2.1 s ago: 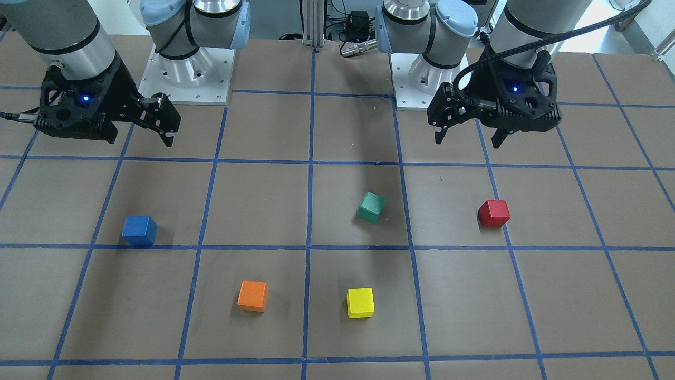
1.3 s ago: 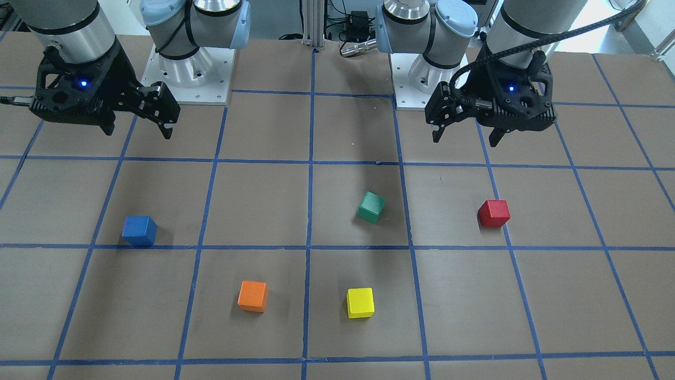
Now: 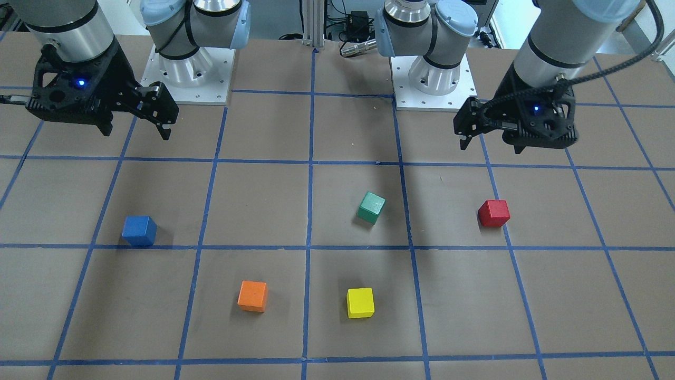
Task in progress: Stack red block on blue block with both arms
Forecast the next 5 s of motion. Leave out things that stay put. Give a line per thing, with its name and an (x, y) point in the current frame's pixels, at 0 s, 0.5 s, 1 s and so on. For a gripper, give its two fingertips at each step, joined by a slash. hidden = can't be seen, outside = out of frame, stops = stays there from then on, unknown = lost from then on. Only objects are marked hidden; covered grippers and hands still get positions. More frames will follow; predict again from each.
red block: (494, 213) (494, 213) (494, 213) (492, 215) (491, 217) (490, 219) (450, 243) (366, 249) (322, 251) (310, 254) (309, 254)
robot's left gripper: (514, 151)/(465, 148) (529, 176)/(485, 171) (513, 200)/(475, 195) (512, 208)/(477, 204) (508, 216)/(479, 213) (501, 220)/(480, 217) (467, 244)/(442, 241) (372, 254)/(347, 251) (328, 246)/(305, 244) (324, 252)/(299, 251) (363, 255)/(321, 251)

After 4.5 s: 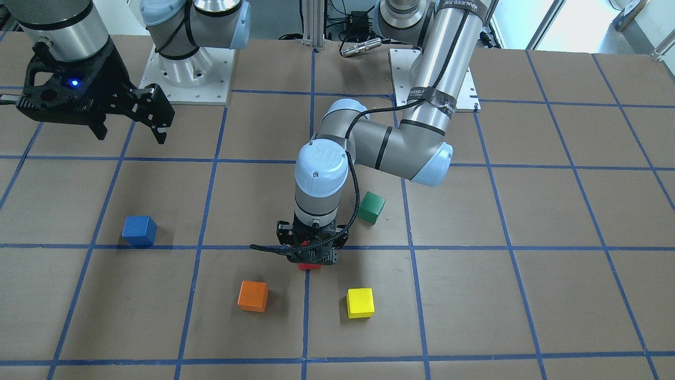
red block: (309, 254) (309, 254) (309, 254) (309, 254) (309, 254) (309, 254) (309, 254) (303, 253) (271, 246) (240, 239) (208, 232)
robot's left gripper: (324, 252)/(298, 251) (368, 255)/(325, 251) (454, 211)/(407, 205) (488, 150)/(435, 145) (489, 142)/(436, 137) stops
robot's right gripper: (162, 141)/(107, 137) (160, 147)/(104, 144) (178, 162)/(126, 161) (229, 190)/(180, 195) (287, 217)/(242, 223) (309, 229)/(267, 235) (320, 238)/(280, 243) (324, 245)/(286, 250) (317, 248)/(295, 251) (304, 238)/(279, 241) (221, 226)/(195, 226)

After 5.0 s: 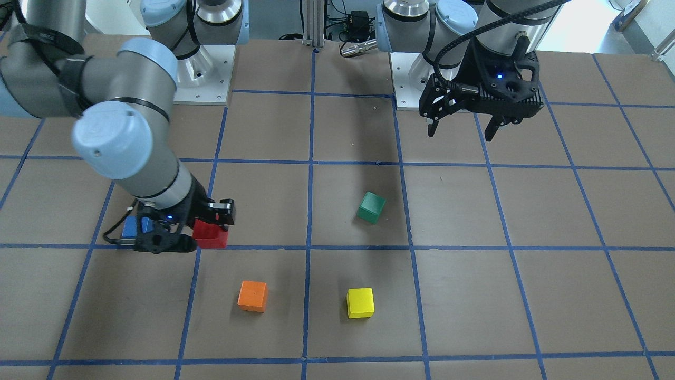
red block: (211, 232) (172, 226) (134, 221) stops
robot's left gripper: (484, 138)/(432, 134) (488, 141)/(435, 137) (484, 147)/(432, 142) (476, 154)/(424, 148) (477, 151)/(425, 144) (480, 140)/(427, 134) stops
robot's right gripper: (228, 226)/(203, 226) (172, 220)/(146, 219) (150, 215)/(125, 215) (138, 210)/(113, 211) (140, 215)/(116, 216) (143, 214)/(119, 215) (145, 213)/(121, 214) (146, 213)/(119, 214) (146, 211)/(105, 213) (125, 195)/(78, 195) (142, 170)/(91, 168)

